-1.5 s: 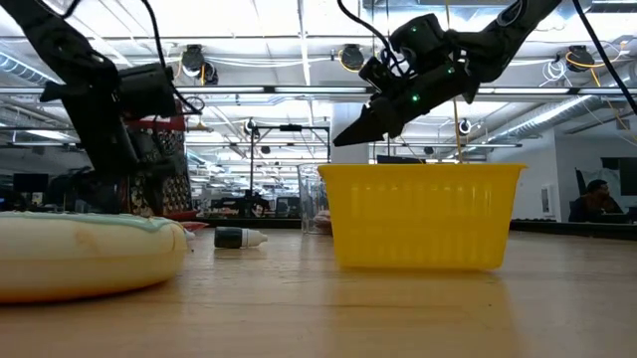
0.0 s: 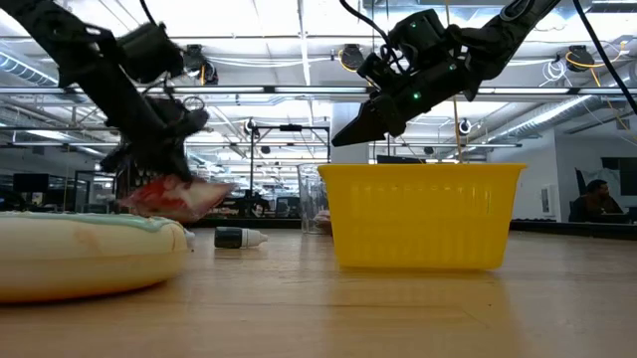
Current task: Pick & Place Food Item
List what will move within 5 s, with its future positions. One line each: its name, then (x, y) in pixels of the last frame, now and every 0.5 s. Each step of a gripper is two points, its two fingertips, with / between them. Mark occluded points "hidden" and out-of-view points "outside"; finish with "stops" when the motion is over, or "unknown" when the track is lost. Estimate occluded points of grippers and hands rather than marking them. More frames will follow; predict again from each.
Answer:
red snack packet: (179, 199) (213, 154) (247, 108) (248, 97) (250, 95) (251, 96) (256, 101) (291, 101) (327, 136) (341, 165) (344, 183)
robot's left gripper: (192, 180)/(193, 179) (233, 96)/(234, 96) (256, 72)/(256, 72) (259, 54)/(259, 53) (259, 53)/(260, 53) (259, 52)/(261, 51) (254, 38)/(263, 28) (217, 52)/(225, 38) (208, 73)/(218, 64) stops
robot's right gripper: (335, 142)/(336, 140) (319, 112)/(322, 115) (306, 56)/(310, 70) (288, 53)/(291, 71) (277, 51)/(281, 64) (280, 62)/(280, 63) (287, 73)/(287, 73) (305, 72)/(305, 73) (342, 116)/(342, 116) (346, 134)/(346, 134) (351, 154)/(352, 156)

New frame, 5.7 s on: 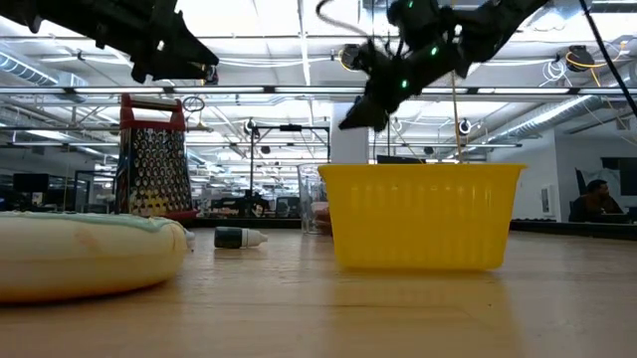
small blue tube: hidden hidden hidden hidden hidden (143, 137) (252, 86) (328, 53) (330, 54) (330, 55) (332, 60)
robot's left gripper: (208, 76)/(219, 61) (185, 141)/(186, 110) outside/(26, 200) outside/(14, 263) outside (81, 186)/(83, 186) (295, 56)/(296, 53) (336, 59)/(338, 56) stops
robot's right gripper: (342, 125)/(348, 115) (374, 88)/(378, 86) (392, 68)/(394, 71) (394, 57)/(394, 59) (394, 55)/(394, 58) (394, 56)/(394, 56) (392, 49)/(393, 49) (392, 29)/(386, 40) (355, 17)/(349, 38) (323, 30)/(320, 50) (322, 39)/(321, 42)

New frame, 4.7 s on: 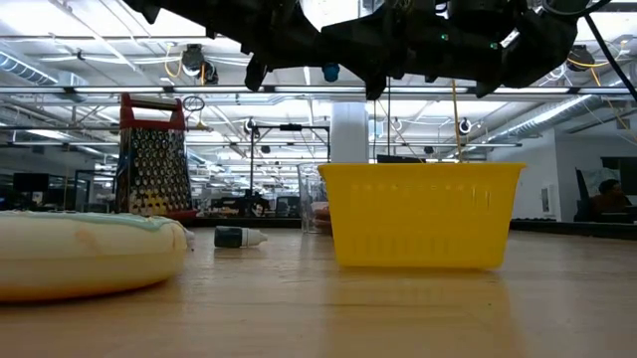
rounded white food piece: (183, 238) (183, 238) (183, 238) (183, 238) (183, 238) (183, 238) (183, 238) (183, 238) (184, 237) (186, 237) (204, 235)
robot's left gripper: (336, 59)/(338, 56) (329, 54)/(336, 35) (296, 64)/(307, 35) (297, 70)/(308, 42) (260, 106)/(269, 81) (141, 195)/(153, 195) (129, 242)/(92, 256) (125, 248)/(100, 258) (124, 251)/(112, 257) (136, 250)/(124, 257) (143, 217)/(139, 220)
robot's right gripper: (323, 34)/(320, 47) (322, 43)/(321, 47) (364, 148)/(363, 150) (370, 160)/(369, 165) (369, 157)/(367, 166) (367, 154)/(365, 163) (367, 153)/(365, 162) stops

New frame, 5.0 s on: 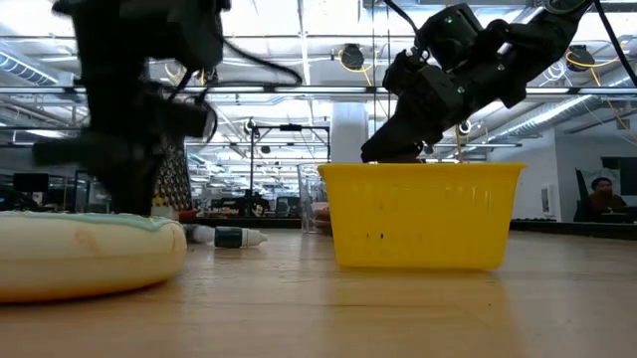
small white food piece: (159, 215) (291, 80) (320, 77) (324, 86) (327, 89) (330, 89) (333, 88) hidden hidden hidden hidden
small white food piece: (187, 232) (269, 227) (295, 227) stops
rounded white food piece: (204, 235) (303, 234) (323, 234) stops
robot's left gripper: (143, 217)/(139, 220) (285, 90)/(285, 92) (312, 89)/(314, 92) (317, 97)/(319, 100) (319, 96)/(321, 99) (319, 96)/(322, 99) (316, 92)/(331, 93) (305, 101)/(320, 105) (267, 180)/(282, 185) (269, 191)/(281, 197) (292, 188)/(293, 188)
robot's right gripper: (364, 150)/(362, 158) (344, 92)/(341, 108) (337, 64)/(333, 91) (326, 72)/(327, 97) (327, 84)/(327, 97) (327, 86)/(327, 92) (331, 105)/(331, 108) (370, 183)/(371, 185) stops

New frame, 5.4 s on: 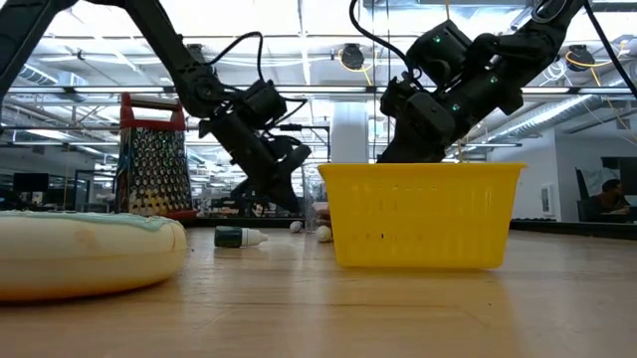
red snack packet: (343, 217) (343, 217) (339, 216) (332, 216) stops
small white food piece: (297, 227) (294, 227) (281, 227) (264, 227) (258, 227) (261, 227) (261, 228) (275, 194) (302, 136) (328, 79) (339, 51)
yellow plastic basket: (421, 216) (421, 216) (429, 215) (440, 215) stops
robot's left gripper: (298, 210)/(298, 210) (289, 225)/(290, 225) (281, 230)/(282, 230) (269, 202)/(269, 202) (256, 209)/(252, 215) (267, 224)/(259, 231) (255, 233)/(253, 236) (261, 198)/(260, 199) (301, 142)/(301, 141) (343, 65)/(342, 56) (354, 45)/(355, 35)
robot's right gripper: (370, 178)/(371, 187) (369, 177)/(371, 187) (370, 178)/(371, 188) (371, 176)/(371, 187) (373, 174)/(371, 186) (374, 174)/(371, 186) (374, 174)/(371, 186) (372, 172)/(371, 186) (356, 136)/(344, 140) (345, 75)/(332, 58) (345, 45)/(337, 32)

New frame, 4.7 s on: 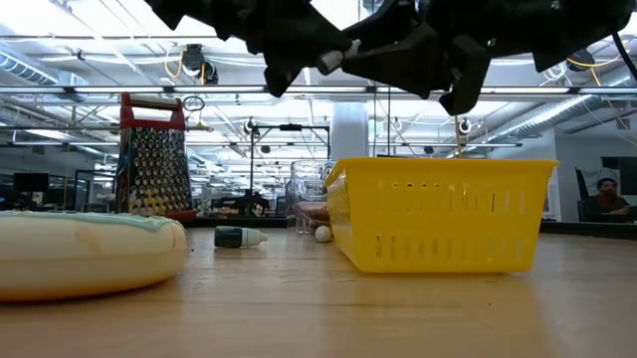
small white food piece: (338, 56) (340, 48) (346, 71) (360, 138) hidden hidden hidden hidden hidden hidden hidden
rounded white food piece: (323, 234) (323, 234) (323, 234) (323, 234) (323, 234) (323, 234) (323, 234) (323, 234) hidden (288, 234) (242, 231)
robot's left gripper: (348, 57)/(349, 47) (355, 39)/(356, 28) (357, 46)/(358, 28) (334, 91)/(335, 72) (303, 180)/(304, 177) (313, 213)/(316, 217) (326, 207)/(327, 211) (323, 211)/(326, 212) (325, 232)/(326, 241) (319, 238)/(320, 243) (301, 228)/(301, 229)
robot's right gripper: (345, 62)/(334, 42) (344, 42)/(339, 36) (348, 62)/(345, 59) (361, 131)/(359, 128) (369, 164)/(367, 164) (371, 168)/(367, 171) (369, 163)/(363, 168) stops

